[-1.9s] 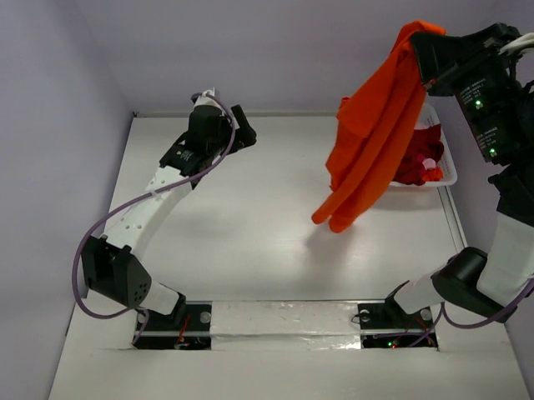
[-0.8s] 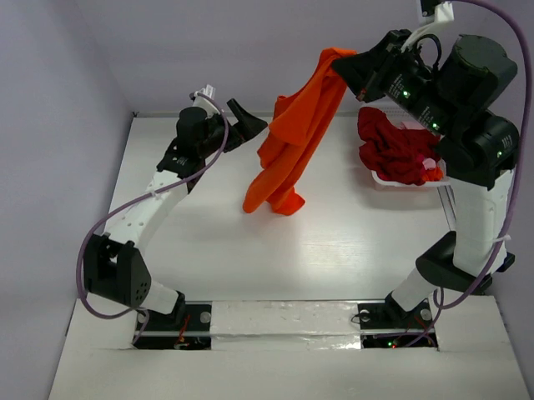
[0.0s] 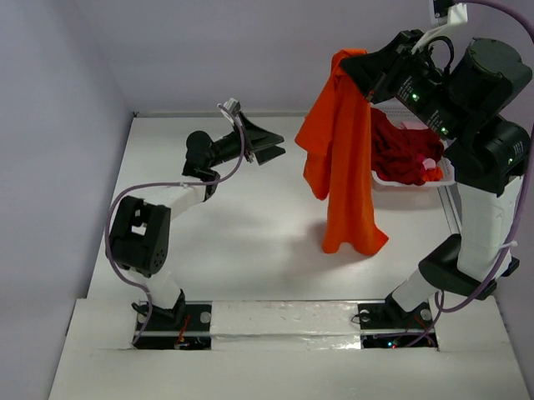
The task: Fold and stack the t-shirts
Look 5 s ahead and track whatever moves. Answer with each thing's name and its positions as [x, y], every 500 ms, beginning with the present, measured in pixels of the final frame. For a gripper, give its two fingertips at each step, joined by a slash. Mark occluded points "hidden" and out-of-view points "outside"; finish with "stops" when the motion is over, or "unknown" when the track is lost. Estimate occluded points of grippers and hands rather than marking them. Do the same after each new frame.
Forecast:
orange t-shirt: [343, 152] [320, 148] [326, 144] [332, 144] [333, 144] [330, 146] [315, 143] [315, 149] [295, 144] [301, 138] [297, 170]
left gripper: [284, 138]/[285, 151] [280, 155]/[278, 161] [288, 161]/[285, 167] [304, 161]/[300, 171] [310, 158]/[305, 164] [302, 148]/[302, 151] [274, 107]/[273, 109] [235, 99]/[234, 102] [210, 87]/[209, 91] [199, 80]/[197, 83] [172, 118]/[171, 121]
right gripper: [341, 61]/[340, 64] [335, 61]/[335, 64] [339, 61]/[338, 64] [345, 60]/[345, 63] [345, 60]/[344, 64] [346, 64]/[345, 67] [358, 68]/[357, 71] [403, 102]/[402, 105] [391, 109]/[390, 112] [415, 106]/[414, 109] [426, 142]/[426, 146]

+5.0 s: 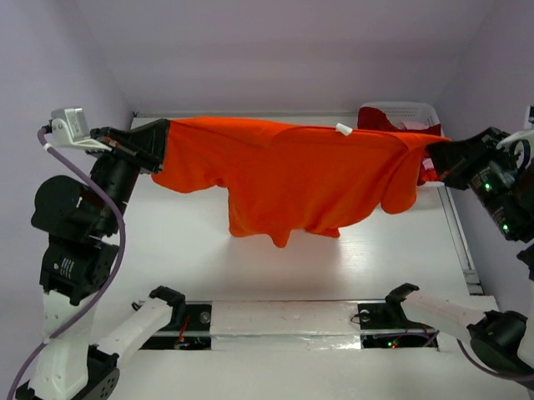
orange t-shirt: [296, 173] [418, 254] [371, 217] [365, 181] [372, 190] [370, 188] [367, 185] stops
left gripper: [170, 121]/[169, 124] [139, 154]/[141, 157] [198, 125]/[198, 129] [248, 148]/[249, 152] [288, 178]/[289, 182] [305, 201]/[312, 211] [310, 217]/[321, 229] [318, 230]/[329, 243] [323, 223]/[335, 236] [316, 216]/[328, 229] [315, 215]/[327, 228]
right gripper: [427, 145]/[427, 148] [471, 212]/[471, 216] [399, 137]/[398, 140] [406, 119]/[405, 122] [413, 120]/[412, 123] [411, 115]/[410, 118] [404, 111]/[403, 115] stops

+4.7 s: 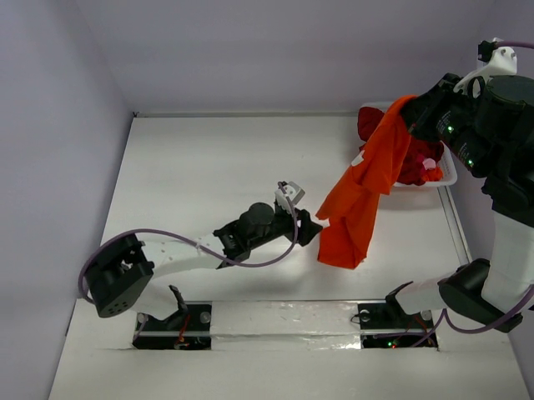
orange t-shirt: [365, 183] [366, 183] [367, 183] [367, 183] [352, 185] [332, 187] [322, 182] [321, 187] [325, 211] [317, 209] [301, 180]
left gripper: [311, 215]/[323, 227] [317, 215]/[328, 228] [323, 215]/[334, 229] [331, 218]/[335, 224] [308, 194]/[309, 197] [274, 158]/[276, 161] [244, 144]/[246, 148] [222, 147]/[223, 150] [219, 172]/[218, 175] [233, 161]/[232, 165] [252, 107]/[252, 111]
right gripper: [400, 110]/[400, 113] [400, 110]/[400, 113] [400, 110]/[400, 113] [400, 110]/[400, 113] [402, 123]/[401, 126] [403, 140]/[403, 144] [417, 150]/[416, 153] [432, 168]/[432, 172] [439, 200]/[440, 204] [425, 184]/[425, 187] [397, 122]/[396, 126]

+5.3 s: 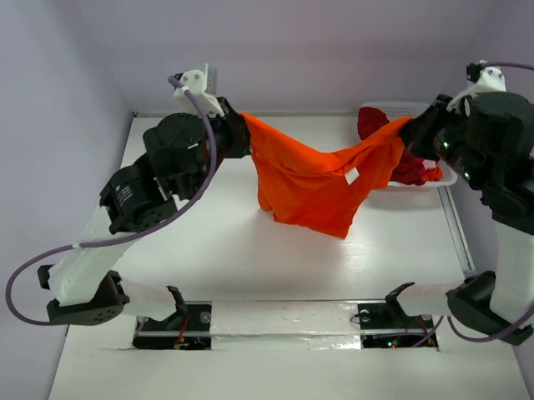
orange t-shirt: [318, 175] [316, 200] [315, 216] [314, 210] [296, 177] [305, 168] [309, 187] [291, 183] [279, 173] stops
left gripper: [244, 117]/[245, 121] [210, 150]/[209, 153] [207, 170]/[206, 173] [204, 158]/[204, 161] [223, 101]/[225, 105] [230, 113]/[230, 117] [190, 135]/[189, 139] [225, 78]/[227, 83] [248, 105]/[249, 107] [231, 112]/[234, 113] [234, 117]/[237, 118]
right gripper: [400, 130]/[399, 133] [427, 175]/[427, 178] [438, 199]/[438, 203] [434, 179]/[435, 183] [384, 114]/[383, 118] [385, 121]/[385, 124] [426, 158]/[427, 161] [378, 88]/[377, 92] [311, 99]/[310, 102] [305, 111]/[304, 114] [302, 119]/[300, 122]

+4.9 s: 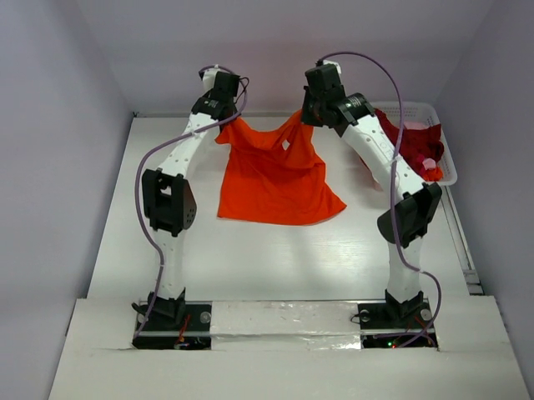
left gripper: [234, 118]/[237, 118] [234, 117]/[236, 118] [234, 116]/[237, 117] [227, 105]/[229, 107] [222, 95]/[226, 103] [218, 86]/[228, 103] [214, 78]/[229, 103] [223, 111]/[234, 126] [231, 144]/[238, 148] [237, 168]/[242, 166] [242, 188]/[247, 186]
right gripper: [303, 118]/[301, 121] [296, 123]/[295, 125] [323, 107]/[321, 110] [319, 106]/[318, 108] [321, 102]/[321, 105] [327, 98]/[327, 101] [332, 94]/[333, 97] [326, 122]/[328, 125] [319, 151]/[323, 153] [318, 173]/[323, 175] [314, 193]/[318, 194]

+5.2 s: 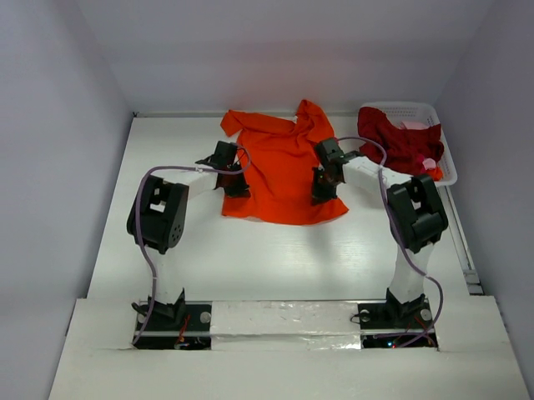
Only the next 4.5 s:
orange t-shirt: [283, 168] [285, 171] [283, 186] [283, 190] [284, 194] [285, 200] [286, 205] stops
left gripper: [244, 197]/[249, 195] [248, 204]/[252, 202] [243, 230]/[247, 229] [237, 238]/[241, 236] [239, 244]/[243, 242] [242, 250]/[246, 249] [246, 221]/[252, 228] [249, 136]/[263, 168] [238, 166]/[259, 168] [229, 162]/[256, 155]
right gripper: [312, 202]/[316, 202] [316, 223]/[320, 223] [321, 234]/[325, 235] [316, 225]/[320, 225] [321, 233]/[325, 234] [330, 248]/[334, 249] [328, 234]/[333, 236] [310, 178]/[319, 180] [306, 144]/[315, 148] [308, 137]/[316, 141]

